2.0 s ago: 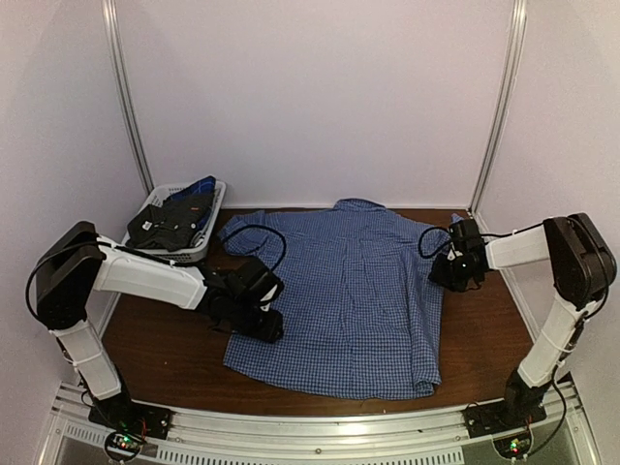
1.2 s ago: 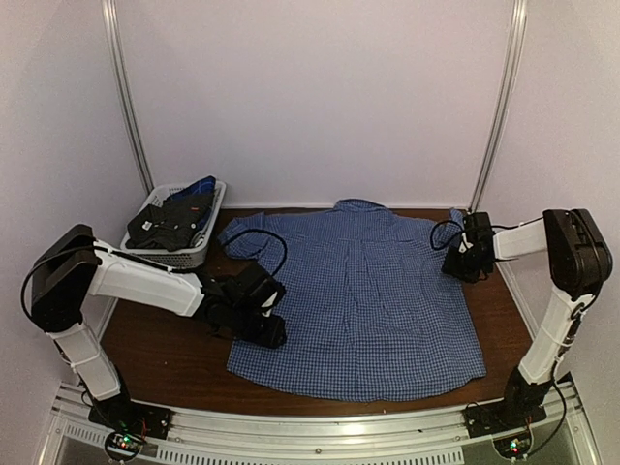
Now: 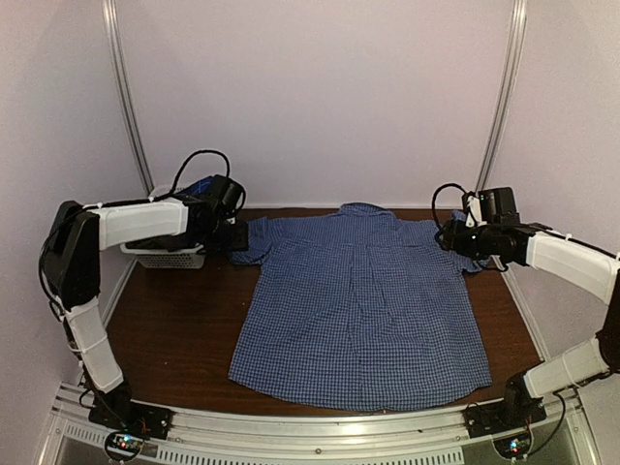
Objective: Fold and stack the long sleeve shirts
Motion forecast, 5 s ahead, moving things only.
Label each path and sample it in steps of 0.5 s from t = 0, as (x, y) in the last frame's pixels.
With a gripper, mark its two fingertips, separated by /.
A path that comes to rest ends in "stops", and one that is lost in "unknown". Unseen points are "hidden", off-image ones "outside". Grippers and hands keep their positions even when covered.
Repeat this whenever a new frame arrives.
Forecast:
robot's left gripper: (228, 245)/(246, 244) (226, 233)/(243, 231) (227, 241)/(242, 240) (245, 230)/(246, 230) (300, 218)/(300, 218) (315, 235)/(315, 235) (319, 237)/(319, 237) (317, 239)/(317, 239) (317, 238)/(317, 238) (305, 247)/(313, 249) (261, 286)/(274, 285)
robot's right gripper: (435, 237)/(454, 243) (429, 237)/(448, 243) (425, 244)/(444, 250) (421, 246)/(440, 251) (399, 243)/(419, 248) (362, 238)/(383, 238) (329, 237)/(348, 231) (318, 246)/(330, 240) (320, 250)/(324, 248) (329, 243)/(329, 243) (341, 229)/(341, 229)

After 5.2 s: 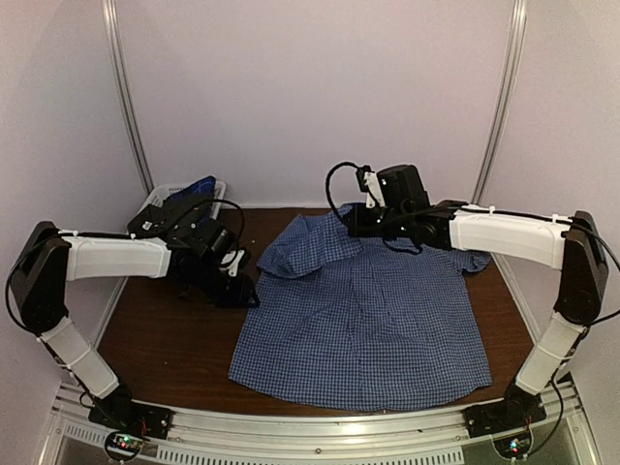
blue checked long sleeve shirt: (362, 310) (362, 302) (362, 301) (367, 298) (382, 297) (392, 297) (396, 297) (396, 301) (396, 307) (395, 311) (395, 312)
robot's left gripper: (245, 305)/(259, 305) (222, 353)/(237, 353) (224, 368)/(234, 368) (243, 359)/(243, 359) (303, 354)/(303, 354) (337, 368)/(337, 368) (349, 370)/(349, 370) (358, 380)/(358, 380) (360, 383)/(367, 389) (350, 340)/(362, 346) (303, 298)/(316, 299)
robot's right gripper: (344, 220)/(344, 220) (347, 166)/(347, 166) (348, 157)/(348, 157) (360, 145)/(360, 145) (407, 138)/(407, 138) (431, 149)/(431, 149) (441, 146)/(441, 146) (437, 154)/(437, 154) (428, 177)/(428, 177) (394, 205)/(394, 205) (359, 279)/(359, 279)

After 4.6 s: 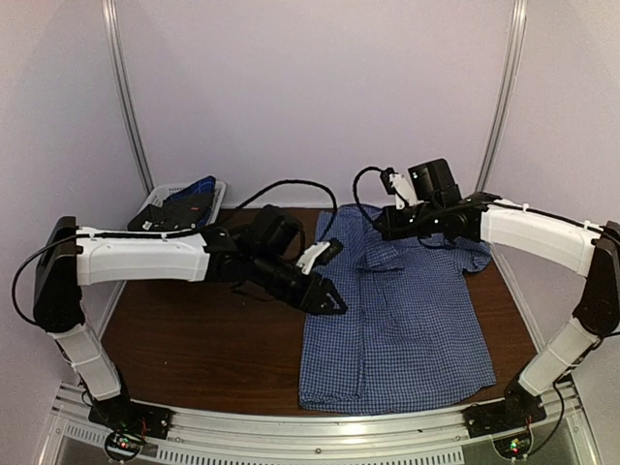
robot's left gripper: (333, 309)/(345, 312) (303, 299)/(316, 299) (303, 308)/(316, 309) (307, 323)/(320, 323) (317, 323)/(329, 324) (322, 329)/(330, 329) (327, 330)/(330, 330) (330, 331)/(330, 331) (332, 331)/(332, 331) (319, 342)/(319, 342) (316, 348)/(316, 348)
robot's right gripper: (375, 225)/(375, 225) (357, 286)/(357, 286) (338, 308)/(354, 299) (358, 319)/(376, 313) (366, 331)/(381, 329) (359, 332)/(372, 333) (360, 337)/(371, 338) (362, 338)/(367, 338) (367, 334)/(367, 334) (360, 352)/(360, 352) (356, 357)/(356, 357)

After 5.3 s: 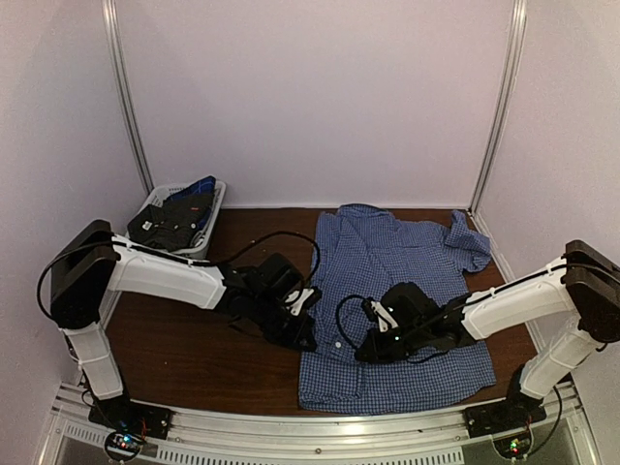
blue checked long sleeve shirt: (395, 312) (395, 312) (395, 312) (395, 312) (395, 312) (394, 312) (353, 307) (331, 304) stops
robot's left gripper: (315, 349)/(315, 349) (310, 351)/(315, 352) (297, 297)/(310, 298) (303, 272)/(316, 272) (307, 277)/(319, 277) (313, 277)/(313, 277) (262, 272)/(262, 272) (251, 265)/(256, 265) (246, 244)/(257, 243) (247, 231)/(258, 230) (254, 232)/(265, 231)
robot's right gripper: (355, 358)/(355, 358) (354, 359)/(359, 359) (365, 293)/(377, 294) (361, 242)/(365, 243) (353, 259)/(356, 260) (355, 250)/(364, 252) (370, 227)/(382, 229) (412, 235)/(429, 240) (420, 225)/(442, 232) (418, 228)/(431, 231) (415, 229)/(415, 229)

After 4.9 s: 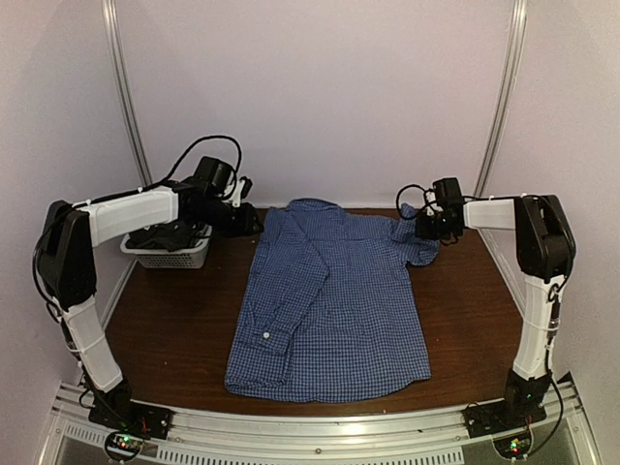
robot's left gripper: (253, 232)/(263, 230) (256, 238)/(266, 236) (264, 245)/(274, 243) (269, 248)/(279, 247) (281, 254)/(291, 252) (288, 257)/(298, 255) (307, 257)/(319, 256) (325, 271)/(340, 272) (349, 271)/(366, 284) (355, 276)/(365, 290) (364, 285)/(364, 285)
robot's right gripper: (419, 231)/(419, 231) (392, 227)/(392, 227) (360, 258)/(378, 257) (370, 253)/(391, 253) (349, 245)/(368, 244) (369, 235)/(369, 235) (390, 253)/(402, 251) (395, 267)/(415, 266) (407, 283)/(429, 282) (411, 280)/(432, 280) (413, 280)/(435, 280)

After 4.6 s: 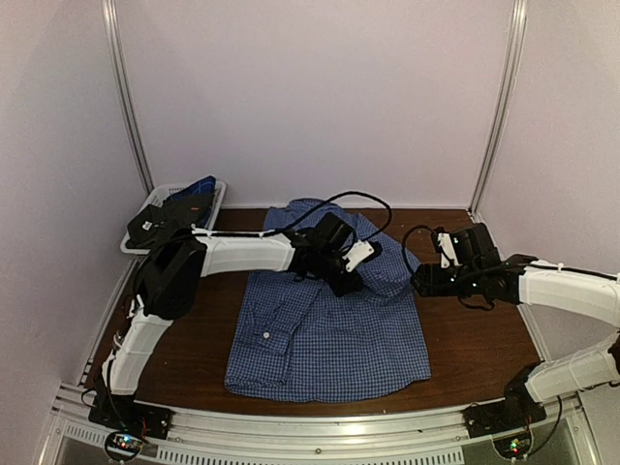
blue checked long sleeve shirt: (327, 307) (327, 307) (326, 307) (325, 307) (324, 307) (323, 306) (319, 301) (304, 295) (297, 295) (293, 293) (290, 292)
robot's left gripper: (357, 283)/(361, 289) (368, 270)/(368, 270) (322, 259)/(323, 259) (294, 243)/(294, 243) (291, 201)/(291, 201) (295, 203)/(295, 203) (301, 171)/(301, 171) (280, 162)/(280, 162) (270, 169)/(270, 169) (267, 160)/(268, 160) (266, 154)/(267, 154)
robot's right gripper: (411, 280)/(433, 280) (414, 280)/(436, 281) (412, 294)/(433, 294) (409, 325)/(429, 325) (414, 349)/(430, 349) (417, 367)/(426, 367) (411, 343)/(411, 343) (344, 362)/(344, 362) (310, 364)/(310, 364) (300, 365)/(300, 365) (289, 359)/(289, 359)

